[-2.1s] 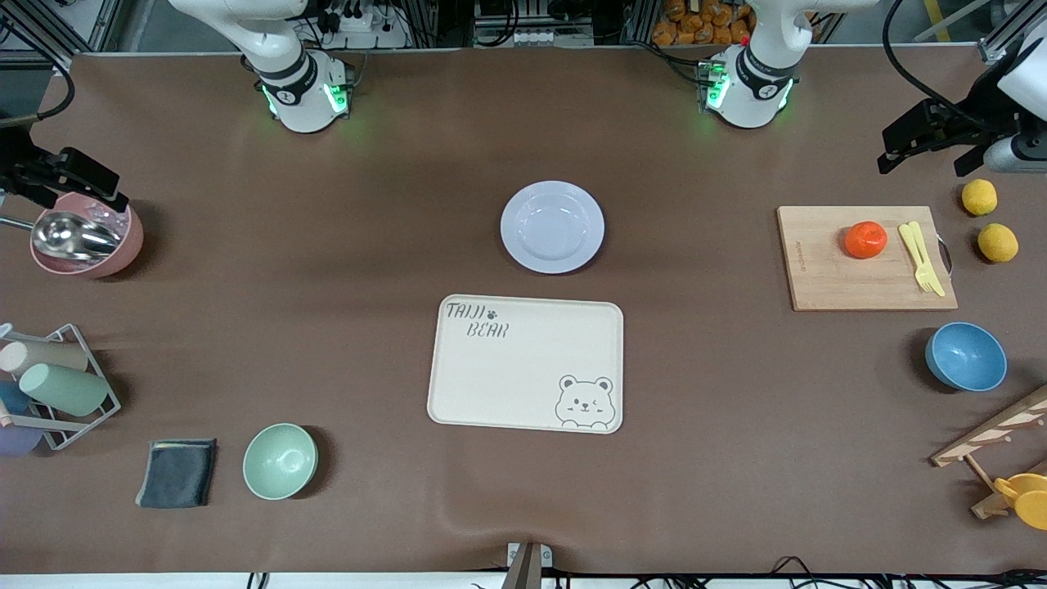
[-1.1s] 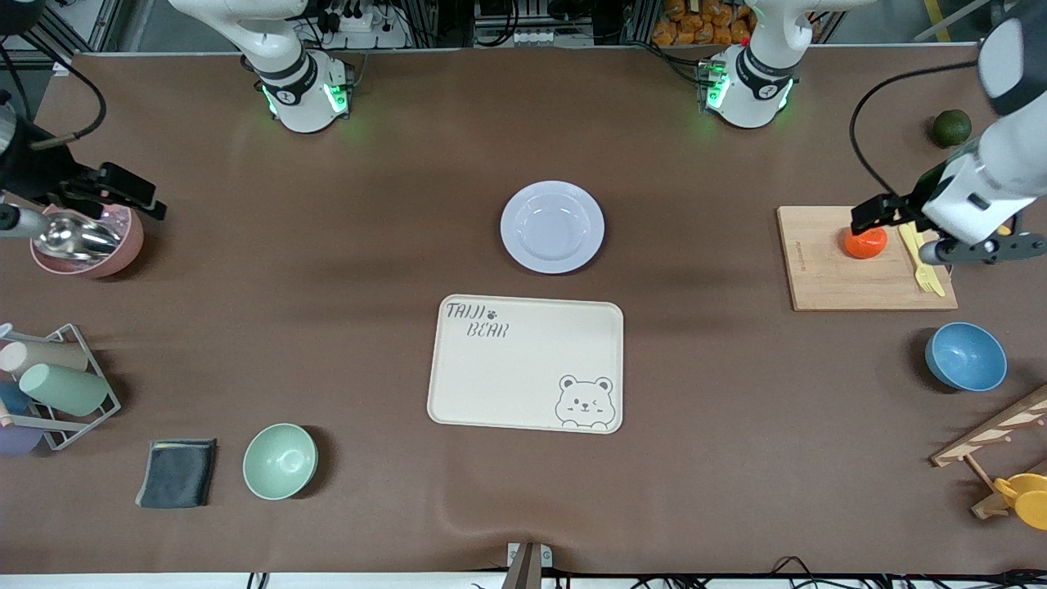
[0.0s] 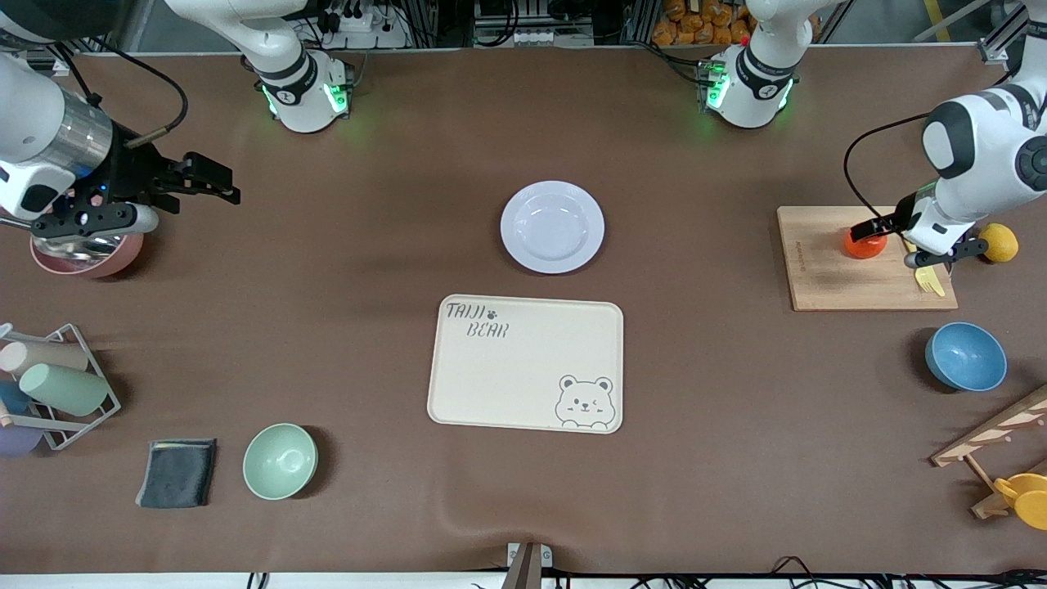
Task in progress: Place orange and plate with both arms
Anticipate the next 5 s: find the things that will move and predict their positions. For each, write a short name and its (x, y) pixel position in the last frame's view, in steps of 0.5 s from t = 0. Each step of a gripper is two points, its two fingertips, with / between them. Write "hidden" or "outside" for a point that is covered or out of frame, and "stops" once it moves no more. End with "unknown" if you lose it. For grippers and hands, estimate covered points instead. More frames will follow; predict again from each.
orange: (865, 239) (865, 239) (865, 239) (864, 247) (837, 262) (793, 267) hidden hidden hidden hidden hidden
robot's left gripper: (857, 238)/(898, 228) (859, 240)/(899, 229) (853, 241)/(892, 231) (849, 246)/(880, 240) (833, 263)/(871, 260) (731, 264)/(768, 253) (650, 235)/(684, 220) (604, 226)/(635, 208) (566, 224)/(594, 205) (534, 220)/(560, 201) (535, 234)/(558, 214)
robot's right gripper: (181, 207)/(237, 198) (252, 219)/(300, 206) (346, 264)/(390, 249) (382, 297)/(421, 278) (379, 301)/(415, 278) (365, 318)/(399, 293) (357, 326)/(390, 300) (357, 319)/(388, 293) (367, 311)/(397, 284) stops

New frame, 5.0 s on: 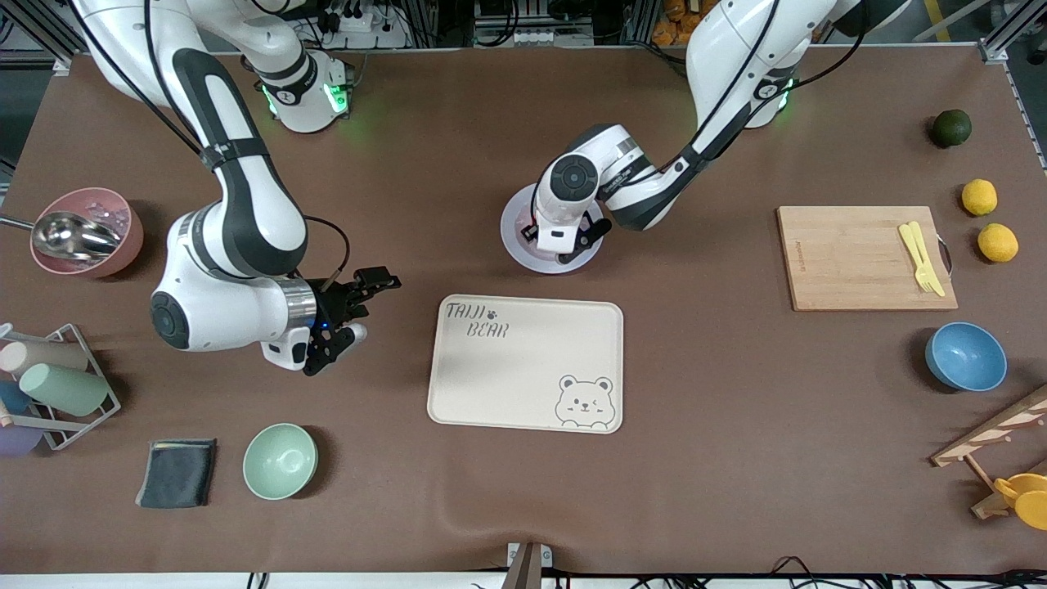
robot's left gripper: (535, 233)/(558, 214) (534, 234)/(558, 214) (528, 249)/(560, 222) (597, 275)/(645, 248) (741, 308)/(799, 289) (887, 270)/(953, 256) (938, 243)/(1005, 227) (951, 229)/(1016, 211) (949, 212)/(1016, 194) (942, 206)/(1009, 190) (940, 198)/(1008, 182)
robot's right gripper: (367, 309)/(397, 283) (390, 291)/(418, 267) (424, 259)/(450, 241) (470, 227)/(496, 216) (484, 219)/(509, 207) (486, 222)/(508, 210) (498, 218)/(518, 208) (504, 215)/(523, 204) (517, 206)/(537, 195) (516, 213)/(536, 202) (527, 213)/(532, 210)

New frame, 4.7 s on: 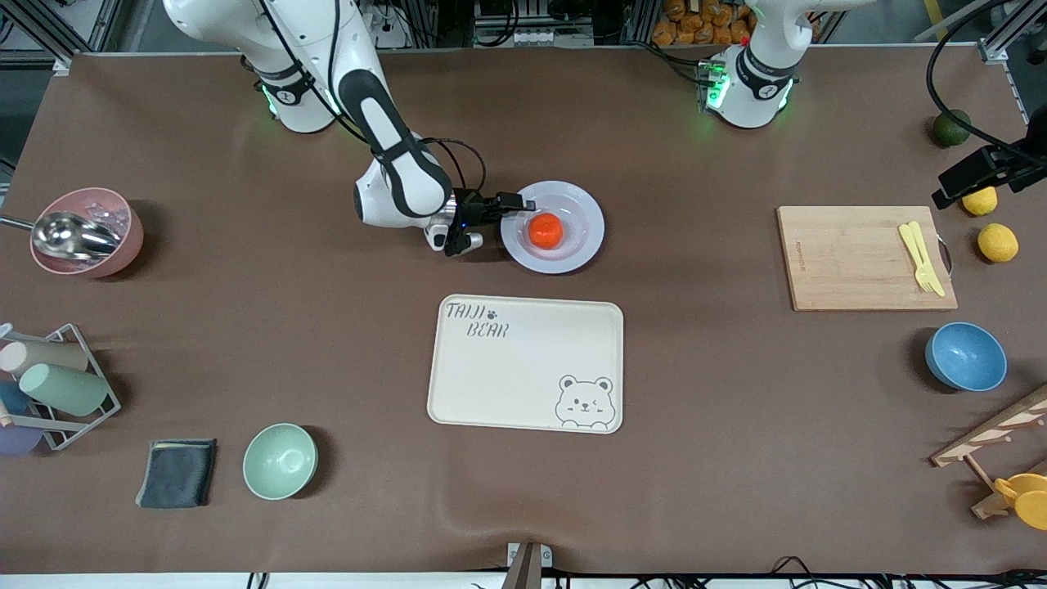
orange: (545, 231) (554, 226) (561, 226) (567, 248) (570, 276) (561, 318) (554, 340) stops
pale lavender plate: (553, 226) (558, 224) (565, 227) (571, 249) (575, 278) (564, 322) (556, 343) stops
robot's left gripper: (939, 202)/(1008, 186) (937, 198)/(1005, 182) (936, 195)/(1006, 179) (927, 194)/(997, 179) (915, 204)/(983, 190) (905, 206)/(973, 193) (893, 206)/(962, 199) (886, 206)/(955, 199) stops
robot's right gripper: (520, 213)/(535, 205) (529, 212)/(531, 211) (534, 214)/(537, 213) (554, 219)/(555, 218) (547, 254)/(549, 254) (538, 295)/(540, 296) (528, 323)/(530, 324) (537, 321)/(539, 322) (532, 313)/(548, 320) (505, 326)/(527, 333) (472, 332)/(501, 328)

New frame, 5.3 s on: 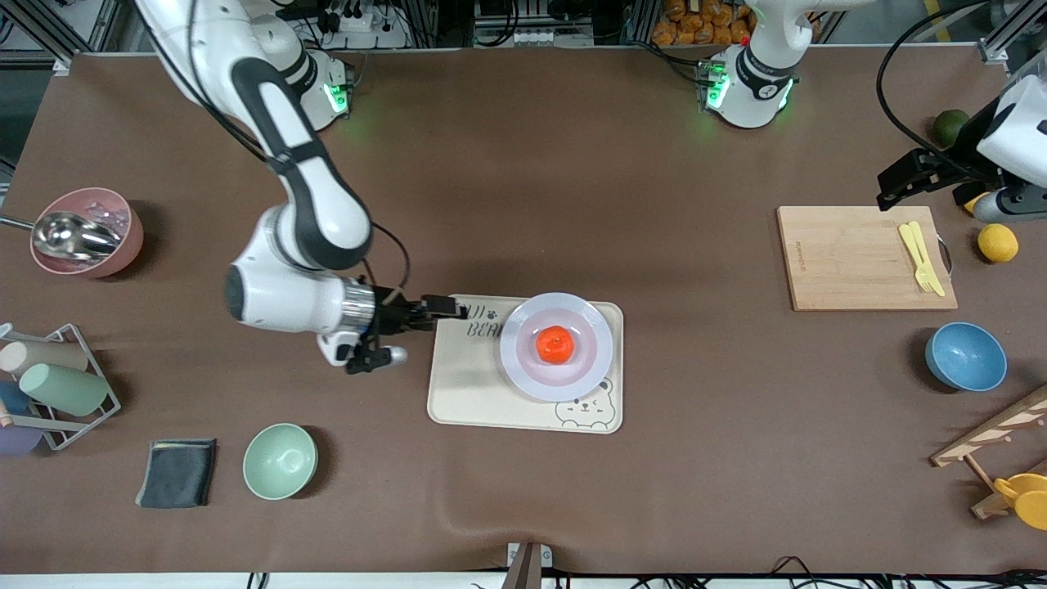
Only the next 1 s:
robot's right gripper: (430, 325)/(462, 314) (252, 301)/(294, 284) (90, 235)/(153, 220)

